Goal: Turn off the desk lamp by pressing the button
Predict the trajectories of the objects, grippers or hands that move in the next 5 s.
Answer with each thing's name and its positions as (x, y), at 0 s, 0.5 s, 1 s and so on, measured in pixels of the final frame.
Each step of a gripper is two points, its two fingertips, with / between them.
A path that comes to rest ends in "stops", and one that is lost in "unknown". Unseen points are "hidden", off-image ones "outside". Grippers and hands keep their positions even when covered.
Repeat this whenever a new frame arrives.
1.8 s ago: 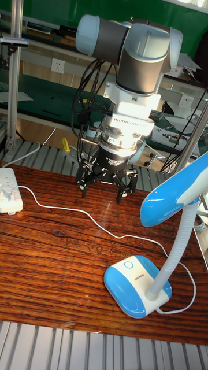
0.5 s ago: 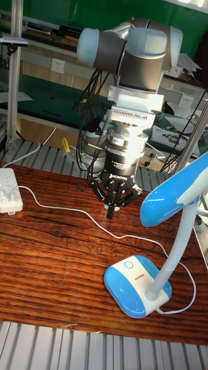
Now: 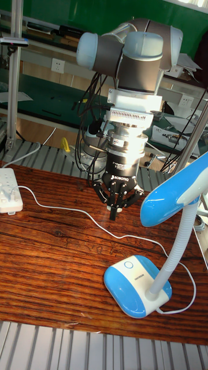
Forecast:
black two-finger gripper: (111, 219)/(114, 220) (114, 217)/(117, 218) (113, 216)/(116, 217) (110, 216)/(113, 216) (109, 215)/(112, 216) (113, 216)/(115, 216) (116, 216)/(119, 217) (118, 223)/(121, 224) (118, 232)/(121, 233) (118, 242)/(120, 242) (123, 250)/(126, 251)

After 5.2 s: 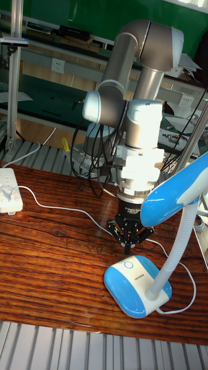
black two-finger gripper: (125, 254)/(128, 254) (127, 258)/(130, 259) (129, 262)/(131, 262) (128, 264)/(130, 264) (127, 266)/(130, 266) (127, 268)/(130, 268) (127, 269)/(130, 270) (128, 269)/(130, 269) (128, 267)/(130, 268) (127, 262)/(129, 263) (125, 257)/(128, 257)

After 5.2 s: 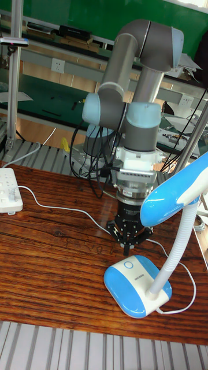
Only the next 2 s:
black two-finger gripper: (125, 255)/(127, 255) (117, 251)/(120, 252) (109, 247)/(112, 248) (103, 244)/(106, 245) (101, 247)/(104, 248)

